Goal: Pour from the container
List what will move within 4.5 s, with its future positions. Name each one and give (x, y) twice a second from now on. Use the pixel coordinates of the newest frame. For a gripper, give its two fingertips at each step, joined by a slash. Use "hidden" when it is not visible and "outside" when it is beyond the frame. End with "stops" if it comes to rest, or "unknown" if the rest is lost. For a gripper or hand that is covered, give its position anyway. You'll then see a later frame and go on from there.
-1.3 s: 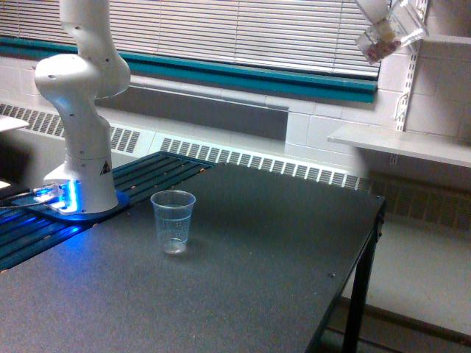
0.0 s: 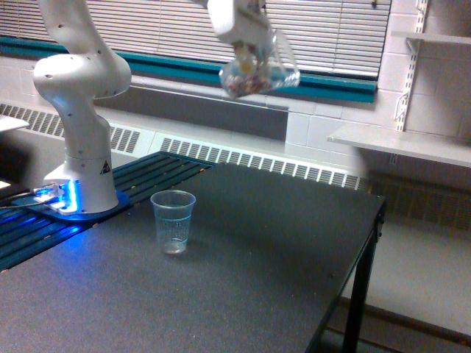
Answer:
clear plastic container: (261, 69) (216, 123) (190, 140) (175, 145) (160, 150) (156, 151) (158, 150) (154, 150) (146, 149) (140, 148)
small pink candies: (246, 85) (201, 133) (175, 149) (161, 153) (146, 157) (142, 158) (145, 157) (148, 161) (152, 170) (155, 176)
gripper: (260, 75)/(262, 76) (218, 127)/(219, 128) (190, 146)/(192, 146) (173, 153)/(175, 153) (160, 156)/(162, 156) (154, 155)/(156, 156) (158, 154)/(159, 154) (154, 153)/(155, 154) (145, 152)/(147, 152) (138, 148)/(140, 149)

